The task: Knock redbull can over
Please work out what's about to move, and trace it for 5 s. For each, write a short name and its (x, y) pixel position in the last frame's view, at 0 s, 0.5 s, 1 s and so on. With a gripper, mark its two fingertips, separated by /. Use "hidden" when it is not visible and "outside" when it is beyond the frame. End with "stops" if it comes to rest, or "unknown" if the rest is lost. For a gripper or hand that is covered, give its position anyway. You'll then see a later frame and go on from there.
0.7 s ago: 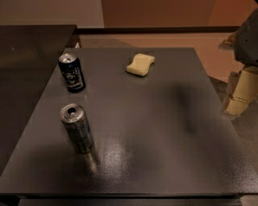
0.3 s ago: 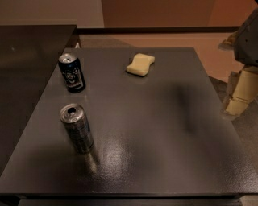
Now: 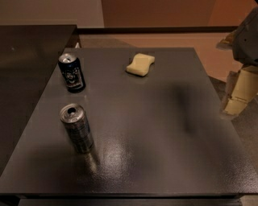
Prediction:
silver and blue Red Bull can: (77, 128) (77, 128) (77, 128) (77, 128) (77, 128) (77, 128) (78, 124) (80, 117) (79, 104) (79, 91) (88, 93)
robot gripper with tan fingers: (225, 117)/(218, 47) (193, 126)/(183, 54) (158, 137)/(146, 64) (123, 148)/(110, 75) (96, 156)/(84, 86) (80, 154)/(71, 93) (74, 143)/(68, 96) (72, 127)/(69, 96) (71, 114)/(67, 90) (74, 106)/(66, 83) (85, 109)/(77, 87)

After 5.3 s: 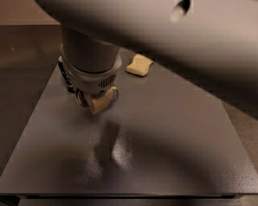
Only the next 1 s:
silver and blue Red Bull can: (96, 96) (106, 101) (113, 108)
robot gripper with tan fingers: (94, 113)/(85, 91) (103, 118)/(95, 97) (108, 124)/(100, 104)

